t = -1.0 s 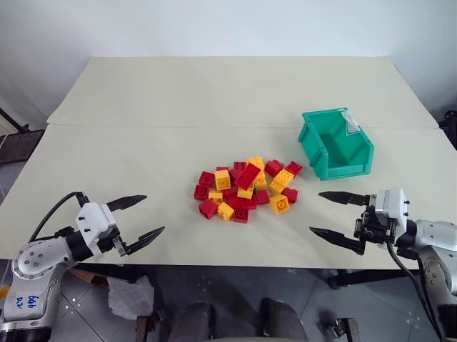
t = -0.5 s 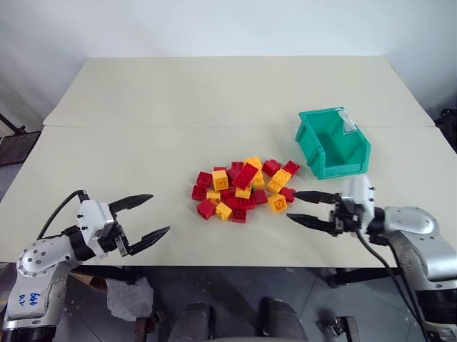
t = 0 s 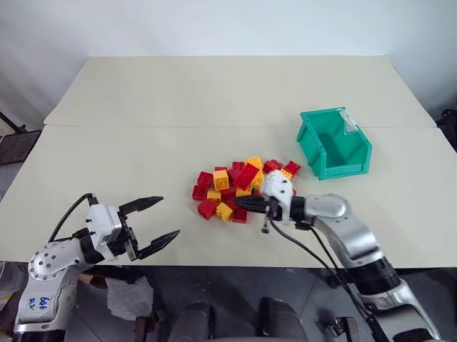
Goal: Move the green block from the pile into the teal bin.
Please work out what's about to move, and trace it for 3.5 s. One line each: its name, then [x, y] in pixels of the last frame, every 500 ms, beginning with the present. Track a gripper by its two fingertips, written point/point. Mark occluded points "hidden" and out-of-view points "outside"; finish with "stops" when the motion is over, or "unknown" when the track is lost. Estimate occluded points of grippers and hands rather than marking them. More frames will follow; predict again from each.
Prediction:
green block: [246, 186] [241, 185] [216, 207] [217, 206] [218, 206] [216, 202] [298, 132] [322, 150]
long red block: [246, 176] [218, 148] [206, 147] stops
curved yellow block: [244, 187] [230, 156] [219, 155] stops
yellow square block: [221, 180] [216, 180] [201, 185] stops
yellow square block: [224, 212] [220, 212] [216, 234] stops
red square block: [206, 209] [202, 210] [185, 222] stops
left gripper: [164, 197]/[181, 230] [164, 196]/[183, 228] [168, 194]/[186, 225] [168, 196]/[187, 227] [169, 199]/[188, 229] [169, 199]/[188, 229] [179, 185]/[197, 217] [188, 180]/[204, 212]
right gripper: [233, 199]/[233, 202] [244, 170]/[243, 172] [207, 188]/[206, 191] [215, 187]/[211, 202] [214, 191]/[206, 220] [216, 192]/[208, 208] [308, 123]/[291, 134] [336, 122]/[313, 134]

